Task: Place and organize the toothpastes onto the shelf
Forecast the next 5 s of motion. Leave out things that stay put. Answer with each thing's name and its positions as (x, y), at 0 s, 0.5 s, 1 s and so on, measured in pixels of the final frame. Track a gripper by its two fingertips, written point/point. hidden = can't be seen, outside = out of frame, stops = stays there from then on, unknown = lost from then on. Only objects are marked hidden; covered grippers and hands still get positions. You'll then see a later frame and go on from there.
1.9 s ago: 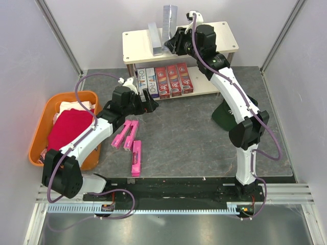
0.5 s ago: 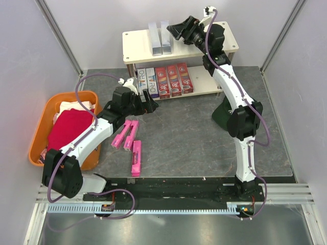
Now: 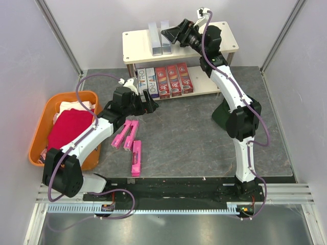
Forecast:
pink toothpaste box: (131, 135) (131, 135) (131, 135) (131, 135) (131, 135) (131, 135) (131, 135) (133, 134) (136, 132) (143, 122) (154, 107)
robot's left gripper: (144, 108)/(158, 105) (144, 108)/(158, 105) (143, 108)/(158, 106) (140, 112)/(154, 110) (136, 116)/(150, 113) (125, 121)/(141, 117) (126, 123)/(141, 120) (130, 131)/(141, 128) (137, 127)/(141, 126) (143, 117)/(147, 116) (158, 102)/(160, 101)
robot's right gripper: (162, 33)/(171, 34) (161, 35)/(169, 35) (159, 36)/(168, 36) (178, 44)/(191, 46) (186, 82)/(199, 82) (171, 120)/(184, 118) (169, 123)/(181, 122) (168, 124)/(180, 122) (167, 124)/(180, 122) (166, 121)/(179, 119) (160, 117)/(169, 115)

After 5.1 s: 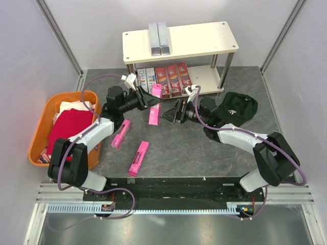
pink toothpaste box: (155, 104) (158, 102) (161, 101) (166, 82) (174, 42) (179, 20) (178, 24) (176, 33) (175, 39) (174, 39) (172, 40)
robot's left gripper: (160, 100)/(162, 100) (162, 99)/(164, 98) (161, 100)/(165, 98) (147, 97)/(158, 96) (143, 100)/(155, 99) (143, 101)/(155, 99) (144, 103)/(156, 101) (144, 103)/(156, 102) stops
robot's right gripper: (159, 116)/(166, 115) (156, 120)/(161, 119) (158, 119)/(160, 119) (162, 109)/(166, 108) (173, 52)/(177, 51) (172, 39)/(176, 38) (175, 43)/(179, 43) (172, 44)/(179, 45) (177, 38)/(187, 41) (173, 33)/(181, 36) (169, 35)/(177, 37)

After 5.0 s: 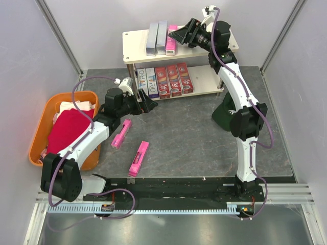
pink toothpaste box: (138, 159) (138, 159) (138, 159) (138, 159) (143, 157) (152, 144) (159, 127) (163, 121) (165, 120) (167, 116) (171, 93)
robot's left gripper: (145, 106)/(157, 104) (138, 110)/(151, 107) (139, 129)/(154, 128) (140, 143)/(154, 144) (143, 145)/(150, 146) (156, 127)/(163, 128) (160, 110)/(166, 110) (163, 103)/(169, 102) (160, 103)/(169, 102) (151, 98)/(165, 97) (143, 97)/(159, 96)
robot's right gripper: (169, 35)/(177, 37) (176, 43)/(186, 45) (182, 73)/(193, 74) (179, 96)/(190, 98) (179, 101)/(190, 103) (178, 107)/(189, 108) (165, 118)/(176, 117) (160, 122)/(167, 121) (161, 122)/(165, 122) (164, 120)/(168, 120) (163, 104)/(167, 102)

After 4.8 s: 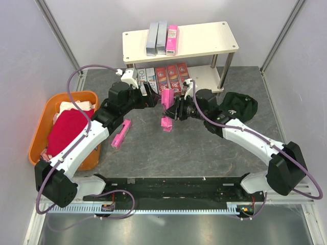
pink toothpaste box: (168, 110) (175, 71) (184, 43) (192, 26) (189, 30) (187, 33) (185, 35) (182, 37) (179, 39) stops
robot's left gripper: (144, 97)/(159, 96) (144, 99)/(159, 98) (144, 102)/(159, 101) (145, 104)/(161, 104) (146, 106)/(161, 106) (146, 107)/(161, 107) (147, 108)/(162, 107) (147, 108)/(162, 108) (146, 108)/(162, 108) (133, 111)/(150, 110) (122, 123)/(138, 121)
robot's right gripper: (163, 113)/(168, 112) (168, 77)/(172, 75) (177, 40)/(182, 39) (186, 30)/(191, 30) (182, 35)/(186, 35) (181, 36)/(185, 38) (184, 34)/(194, 38) (180, 34)/(189, 37) (175, 34)/(184, 38) (183, 44)/(194, 47) (186, 86)/(197, 88)

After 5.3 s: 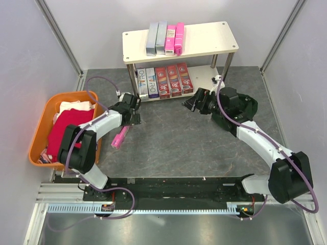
pink toothpaste box: (121, 134) (123, 133) (132, 129) (144, 121) (155, 111) (161, 106) (162, 105) (164, 105) (166, 102) (168, 95) (169, 88)
robot's left gripper: (118, 124)/(134, 122) (123, 126)/(131, 125) (132, 124)/(139, 123) (149, 113)/(155, 112) (162, 99)/(164, 97) (164, 96)/(163, 92) (165, 96)/(163, 92) (165, 103)/(162, 93) (159, 101)/(163, 97) (135, 103)/(149, 100) (129, 108)/(144, 105)
robot's right gripper: (182, 103)/(194, 105) (180, 106)/(192, 108) (180, 107)/(192, 108) (179, 107)/(191, 108) (169, 116)/(180, 113) (162, 120)/(171, 118) (161, 119)/(164, 118) (164, 118)/(167, 117) (166, 119)/(170, 118) (168, 118)/(172, 116) (169, 109)/(173, 107)

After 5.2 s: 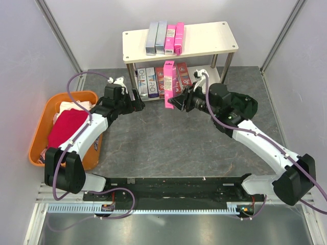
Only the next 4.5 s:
pink toothpaste box: (170, 85) (176, 47) (190, 22) (198, 17) (193, 23) (190, 31) (188, 37) stops
robot's left gripper: (129, 108)/(144, 105) (130, 108)/(145, 105) (131, 109)/(146, 106) (132, 109)/(147, 106) (134, 111)/(148, 108) (134, 111)/(148, 108) (134, 112)/(148, 109) (133, 114)/(147, 111) (133, 111)/(147, 110) (132, 109)/(146, 109)
robot's right gripper: (169, 100)/(173, 98) (172, 62)/(177, 60) (184, 36)/(190, 35) (197, 30)/(203, 30) (189, 38)/(193, 39) (186, 40)/(191, 41) (186, 38)/(197, 41) (185, 37)/(198, 40) (194, 57)/(208, 60) (205, 100)/(220, 103)

